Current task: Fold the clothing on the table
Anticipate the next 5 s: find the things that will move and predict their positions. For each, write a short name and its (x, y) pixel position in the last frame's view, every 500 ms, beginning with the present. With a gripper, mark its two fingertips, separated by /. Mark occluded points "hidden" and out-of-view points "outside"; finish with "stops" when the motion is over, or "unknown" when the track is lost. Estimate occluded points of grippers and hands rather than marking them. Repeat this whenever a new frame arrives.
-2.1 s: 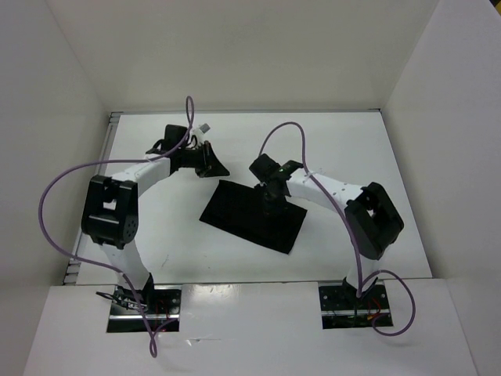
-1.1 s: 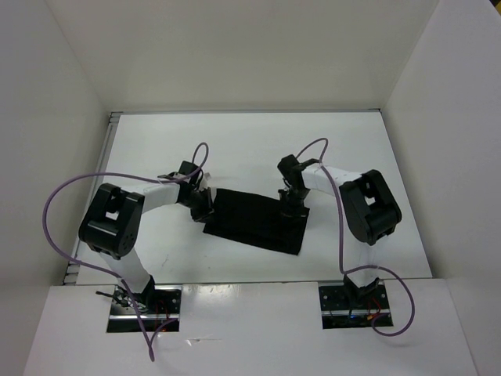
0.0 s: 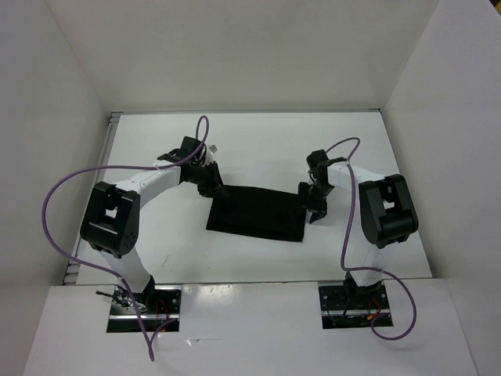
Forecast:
black cloth garment: (256, 213) (254, 208) (254, 202) (254, 201) (250, 201) (249, 202) (250, 202) (252, 205) (255, 209) stops
robot's left gripper: (228, 197)/(229, 197) (243, 195)/(244, 195) (254, 186)/(255, 185) (255, 183)/(255, 183) (256, 185)/(257, 184) (257, 183)/(259, 183) (252, 194)/(255, 193) (260, 205)/(262, 204) (266, 212)/(268, 211) (263, 210)/(266, 209) (255, 225)/(258, 225)
robot's right gripper: (297, 219)/(309, 222) (295, 214)/(295, 214) (293, 197)/(293, 197) (291, 190)/(291, 190) (281, 181)/(281, 181) (271, 184)/(271, 184) (274, 185)/(274, 185) (279, 189)/(279, 189) (283, 189)/(283, 189) (285, 195)/(285, 195) (285, 195)/(285, 195)

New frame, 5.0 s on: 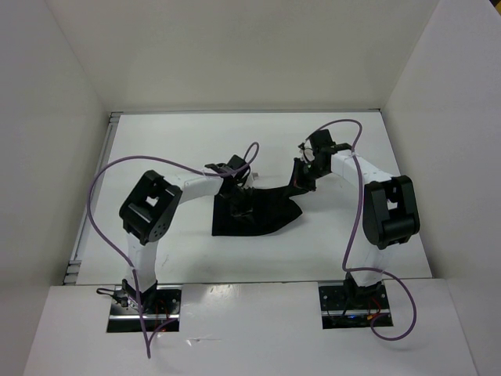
robot's left gripper: (255, 226)/(258, 225) (263, 233)/(266, 233) (268, 234)/(271, 233) (251, 210)/(255, 208) (214, 213)/(219, 211) (222, 214)/(227, 212) (232, 209)/(236, 208) (232, 209)/(236, 207) (214, 189)/(219, 187) (247, 187)/(251, 186) (236, 226)/(240, 224)
robot's right gripper: (285, 195)/(285, 195) (285, 195)/(285, 195) (280, 193)/(280, 193) (281, 195)/(281, 195) (283, 193)/(283, 193) (274, 191)/(274, 191) (254, 193)/(254, 193) (244, 201)/(247, 201) (239, 179)/(242, 180) (267, 181)/(270, 182) (276, 178)/(279, 179)

